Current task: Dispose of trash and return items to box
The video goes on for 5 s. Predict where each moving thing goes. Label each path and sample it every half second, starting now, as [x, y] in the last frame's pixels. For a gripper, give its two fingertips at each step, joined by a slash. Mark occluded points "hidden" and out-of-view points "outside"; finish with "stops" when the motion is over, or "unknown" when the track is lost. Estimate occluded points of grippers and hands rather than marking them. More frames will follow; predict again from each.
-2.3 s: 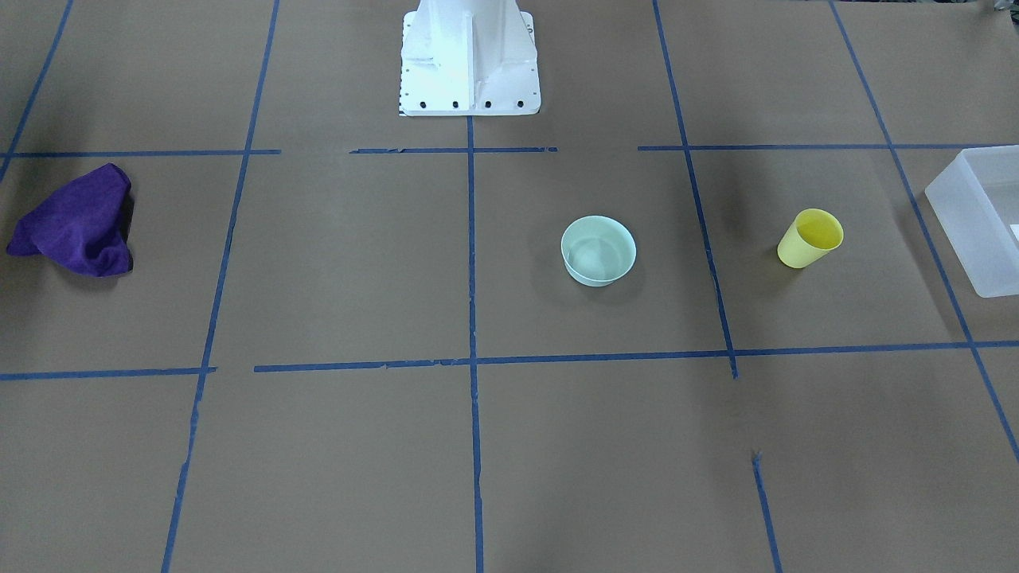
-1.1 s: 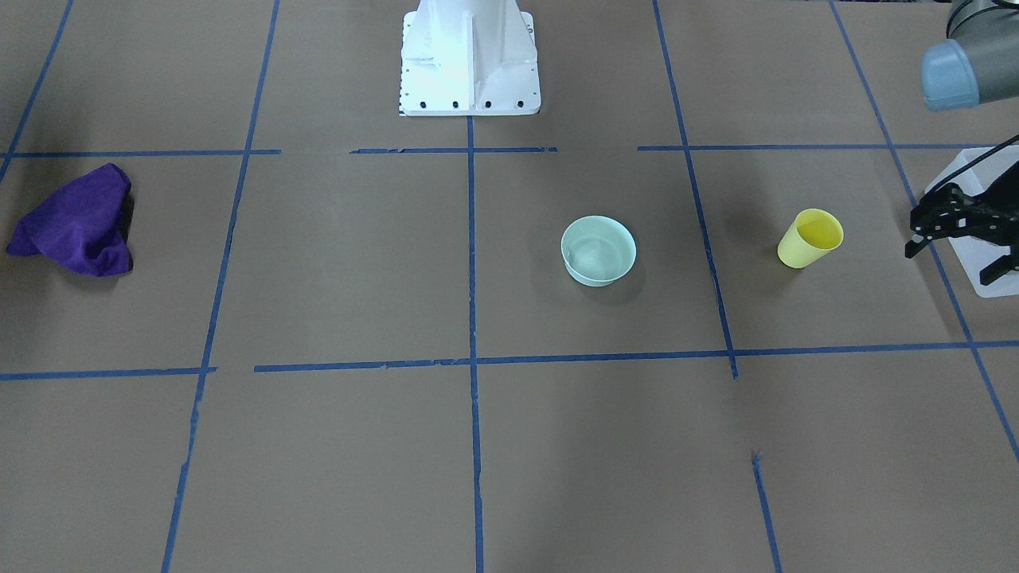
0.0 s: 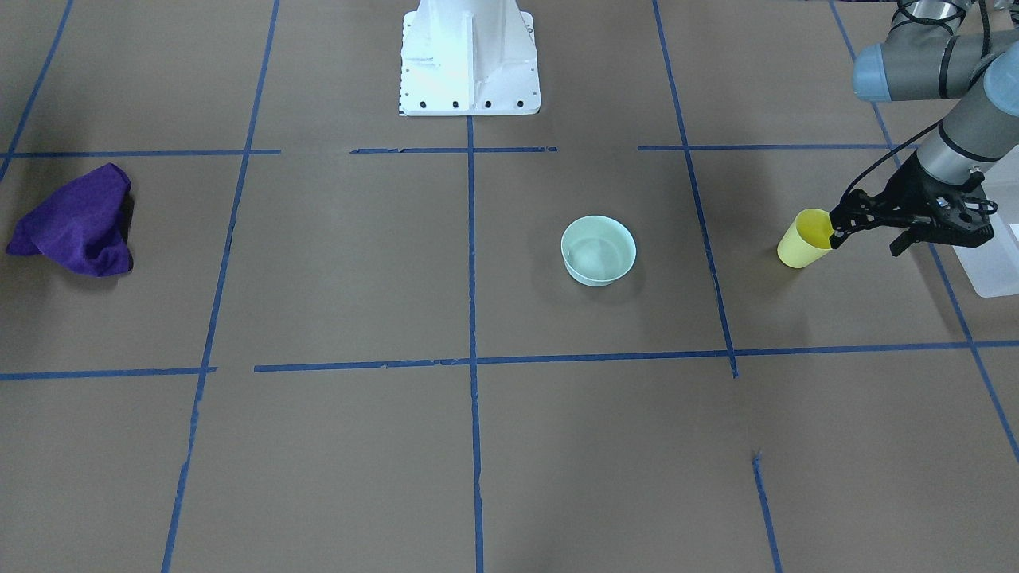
yellow cup: [809, 239] [809, 239] [809, 239] [812, 236] [823, 223] [903, 210] hidden hidden hidden hidden hidden
left gripper: outside outside outside outside outside outside outside [40, 220]/[0, 224] [53, 223]/[10, 228] [78, 229]/[28, 233] [103, 236]/[45, 239]
right gripper: [834, 244]/[895, 251] [829, 240]/[876, 247] [824, 237]/[858, 242] [825, 231]/[845, 235] [844, 220]/[852, 222] [932, 207]/[940, 207] outside outside outside outside outside

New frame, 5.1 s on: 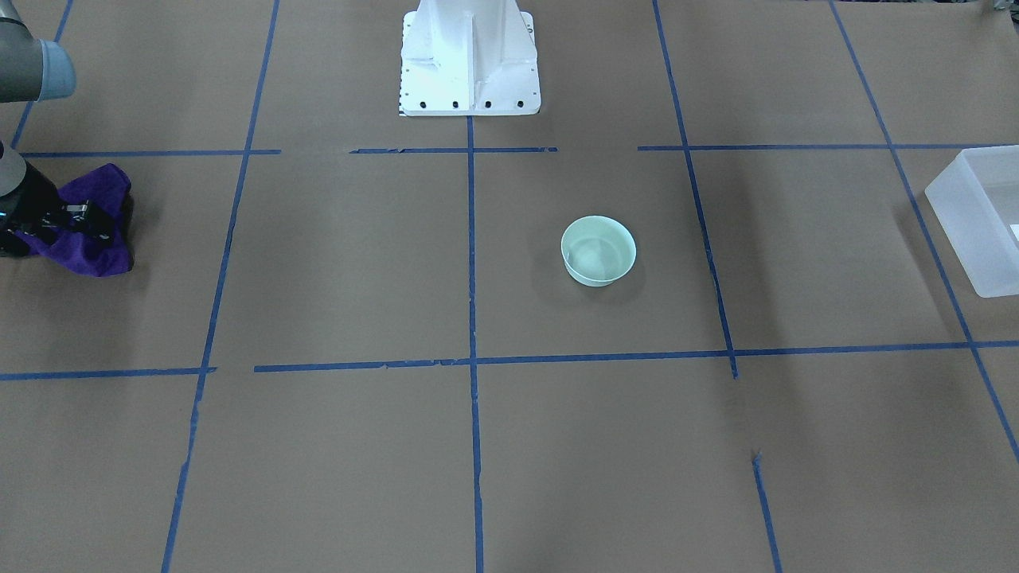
yellow cup: hidden hidden hidden hidden hidden hidden hidden hidden [1016, 216] [1003, 214] [994, 223]
purple cloth: [78, 223] [78, 223] [78, 223] [78, 223] [80, 224] [81, 225] [78, 233] [55, 216] [26, 190] hidden hidden
left gripper: [108, 237]/[49, 240] [81, 237]/[64, 237] [63, 231]/[52, 230] [88, 232]/[56, 236] [93, 239]/[70, 242] [95, 245]/[82, 246] [58, 233]/[50, 232] outside outside outside outside

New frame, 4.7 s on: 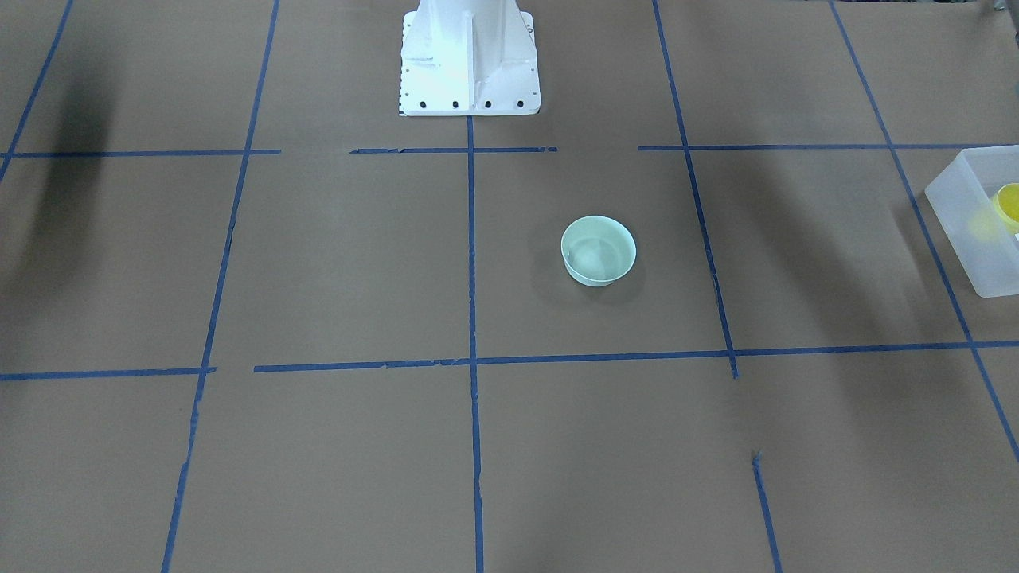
right gripper: outside outside outside outside outside [863, 207]/[931, 220] [734, 218]/[792, 223] [645, 228]/[695, 227] [623, 238]/[668, 235] [615, 244]/[648, 239] [624, 244]/[636, 240]

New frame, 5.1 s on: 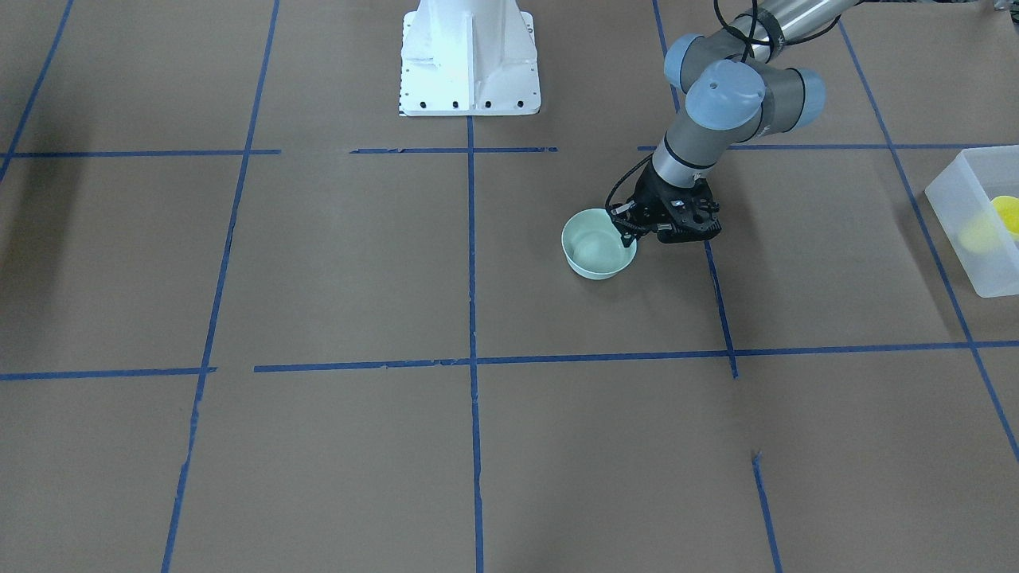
pale green bowl: [599, 244] [687, 244] [774, 244] hidden hidden hidden hidden hidden hidden hidden hidden
right gripper: [626, 244]/[634, 240] [716, 244]/[724, 240] [806, 244]/[814, 240] outside outside outside outside outside outside outside outside

